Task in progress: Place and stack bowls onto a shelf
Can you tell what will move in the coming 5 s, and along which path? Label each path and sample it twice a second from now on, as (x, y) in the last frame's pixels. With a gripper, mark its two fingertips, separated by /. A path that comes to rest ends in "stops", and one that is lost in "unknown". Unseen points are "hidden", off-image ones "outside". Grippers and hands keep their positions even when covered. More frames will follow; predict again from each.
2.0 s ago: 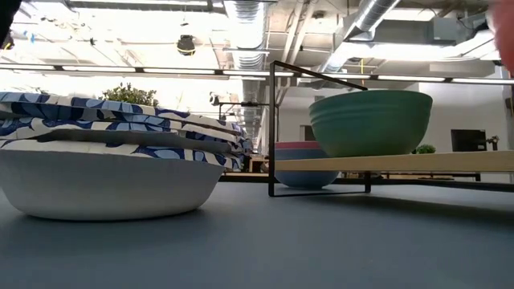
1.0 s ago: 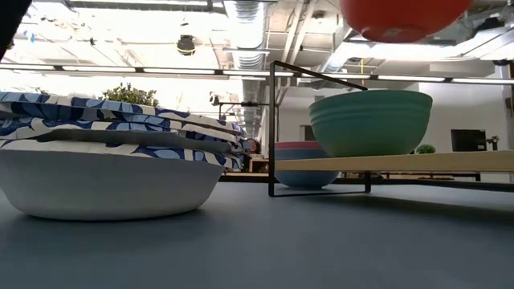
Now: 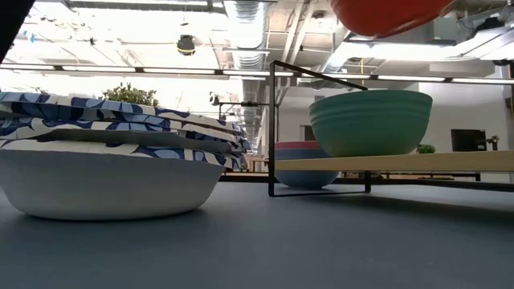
red bowl: (392, 2) (383, 4) (367, 2) (364, 0) hidden hidden hidden (341, 9) (361, 48) (365, 63) (367, 79)
robot's left gripper: outside outside outside outside outside outside outside outside (362, 50)/(362, 50) (359, 59)/(359, 59) (356, 65)/(356, 65)
robot's right gripper: (418, 9)/(419, 22) outside outside outside outside outside outside outside outside outside outside

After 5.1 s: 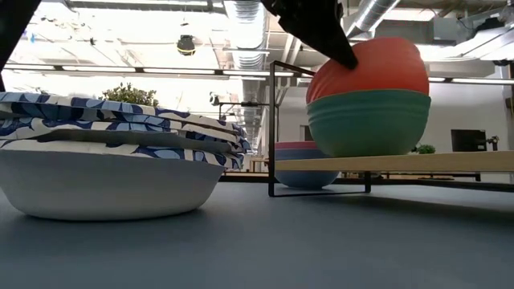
red bowl: (368, 83) (368, 86) (368, 89) (368, 92) (367, 102) (367, 107) stops
robot's left gripper: (356, 65)/(356, 64) (363, 14)/(362, 7) outside outside outside outside outside outside outside outside outside
robot's right gripper: outside outside (401, 6)/(412, 25) (390, 53)/(405, 64) (393, 15)/(405, 33) (399, 18)/(410, 37) (400, 20)/(409, 35) outside/(411, 13) outside outside outside

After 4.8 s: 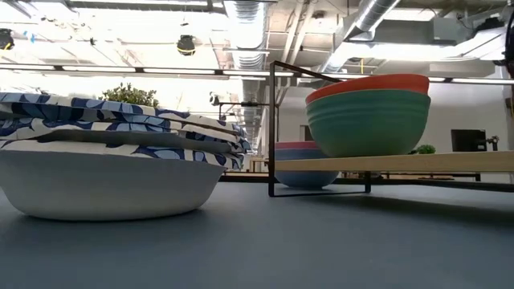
robot's left gripper: outside outside outside outside outside outside (268, 71)/(262, 65) (259, 49)/(255, 38) (244, 3)/outside (230, 2)/outside outside
robot's right gripper: outside outside (420, 24)/(420, 24) (405, 65)/(405, 66) (402, 45)/(402, 47) outside outside outside/(403, 6) (396, 16)/(396, 21) stops

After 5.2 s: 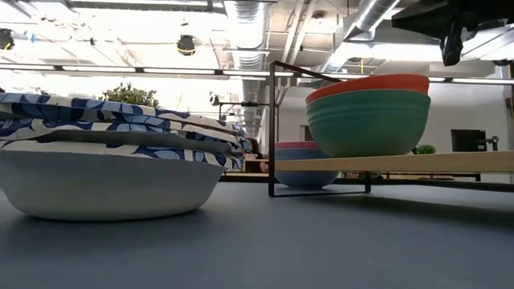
pink bowl: (306, 161) (306, 161) (306, 161) (306, 161) (306, 161) (306, 161) (305, 161) (297, 160) (289, 156) (289, 153) (288, 149)
blue bowl: (306, 169) (306, 169) (306, 169) (306, 169) (306, 169) (306, 169) (305, 169) (298, 167) (290, 163) (289, 160) (288, 158)
robot's left gripper: outside outside (236, 49)/(237, 41) (278, 93)/(272, 91) (284, 119)/(277, 118) (287, 135)/(280, 135) (283, 146)/(278, 146) (281, 146)/(279, 146) (279, 147)/(278, 147) (286, 123)/(286, 123) (283, 119)/(283, 119)
robot's right gripper: (396, 19)/(395, 24) (390, 31)/(390, 35) (387, 34)/(388, 39) (388, 35)/(388, 40) (388, 39)/(388, 43) (387, 42)/(388, 47) stops

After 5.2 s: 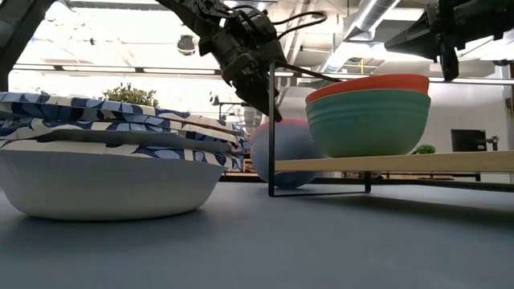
pink bowl: (288, 148) (288, 151) (289, 155) (289, 159) (290, 160) (290, 160) (286, 159) (279, 154) (286, 123) (303, 70) (320, 18)
blue bowl: (288, 157) (288, 160) (289, 164) (290, 168) (290, 168) (290, 168) (286, 168) stops
robot's left gripper: (281, 122)/(281, 122) (278, 127)/(274, 125) (269, 133)/(259, 130) (270, 134)/(259, 133) (271, 140)/(259, 139) (267, 147)/(259, 147) (264, 146)/(263, 147) (261, 143)/(261, 143) (274, 110)/(274, 110) (286, 67)/(286, 67) outside
robot's right gripper: (387, 46)/(388, 50) (387, 46)/(388, 50) (387, 46)/(388, 50) (387, 46)/(388, 50) (387, 46)/(388, 50) (387, 45)/(388, 50) (387, 45)/(388, 50) (387, 46)/(388, 50) (387, 46)/(388, 50) (388, 43)/(389, 47) (399, 56)/(400, 60)

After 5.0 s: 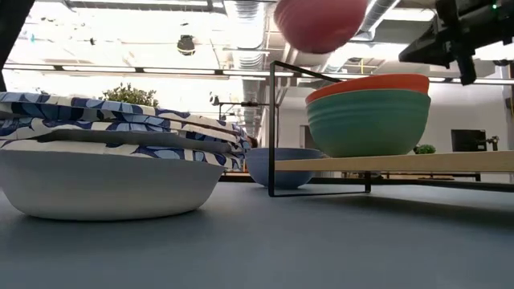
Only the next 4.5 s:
pink bowl: (320, 18) (352, 1) (363, 29) (362, 43) (358, 51) (356, 61) (360, 78) (365, 96) stops
robot's left gripper: outside outside outside (363, 8)/(363, 8) (362, 10)/(362, 10) (357, 21)/(357, 21) (354, 30)/(355, 26) outside (295, 45)/(295, 41) (265, 127)/(260, 123)
robot's right gripper: (399, 56)/(400, 60) (401, 69)/(403, 73) (401, 69)/(402, 73) (401, 69)/(402, 73) (401, 69)/(402, 73) (401, 69)/(402, 73) (401, 69)/(402, 73) (400, 69)/(402, 73) (401, 71)/(402, 75) (401, 75)/(403, 79)

